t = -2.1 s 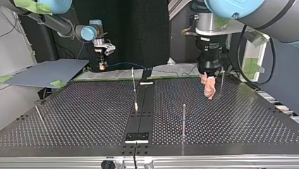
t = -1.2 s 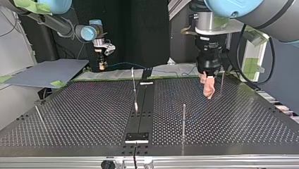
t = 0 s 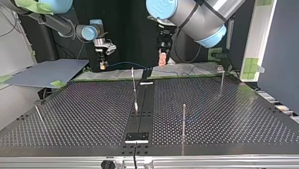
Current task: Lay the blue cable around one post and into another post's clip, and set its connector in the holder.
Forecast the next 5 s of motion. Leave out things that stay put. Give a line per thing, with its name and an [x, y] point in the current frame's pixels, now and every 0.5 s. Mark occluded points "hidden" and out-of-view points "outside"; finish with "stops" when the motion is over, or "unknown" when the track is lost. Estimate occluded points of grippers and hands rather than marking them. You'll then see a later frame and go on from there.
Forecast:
robot's left gripper: [163, 56] [153, 37] [158, 27] [163, 19] [156, 21] [147, 35] [149, 40] [144, 41] [137, 46] [136, 50] [140, 56]
robot's right gripper: [104, 66] [104, 65] [103, 62] [100, 64] [99, 67] [101, 65] [105, 61] [105, 62] [108, 61] stops

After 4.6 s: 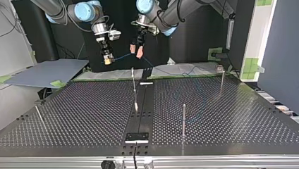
robot's left gripper: [137, 50] [140, 58] [143, 59] [142, 61] [141, 59] [140, 61] [142, 63] [143, 67] [145, 68] stops
robot's right gripper: [109, 61] [109, 61] [108, 61] [106, 62] [107, 64] [110, 66] [111, 62] [108, 63] [106, 68] [105, 71] [105, 71]

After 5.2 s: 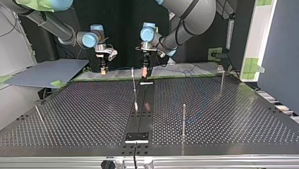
robot's left gripper: [144, 71] [146, 72] [145, 76] [144, 76] [145, 71] [145, 67] [142, 65] [138, 61] stops

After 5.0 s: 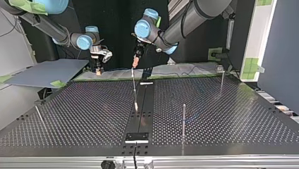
robot's left gripper: [136, 59] [137, 60] [137, 59] [142, 61] [151, 55] [163, 62] [177, 70] [186, 87] [201, 98] [195, 98] [207, 103]
robot's right gripper: [100, 72] [95, 72] [94, 68] [89, 74] [84, 78] [90, 73] stops

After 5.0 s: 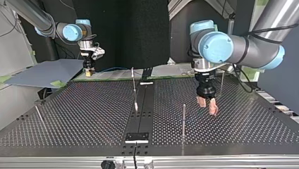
blue cable with connector: [166, 89] [166, 89] [166, 89] [166, 89] [166, 89] [164, 90] [157, 91] [155, 91] [153, 91] stops
robot's left gripper: [207, 103] [202, 105] [202, 107] [201, 113] [198, 113] stops
robot's right gripper: [90, 73] [90, 73] [90, 73] [90, 73] [87, 74] [79, 77] [62, 89] [45, 91] [48, 88] [33, 90] [34, 93]

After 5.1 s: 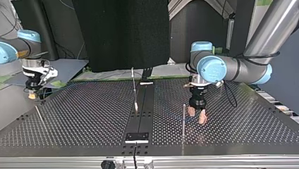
robot's right gripper: [36, 93] [39, 94] [40, 94] [34, 96] [37, 96] [35, 97] [38, 98] stops

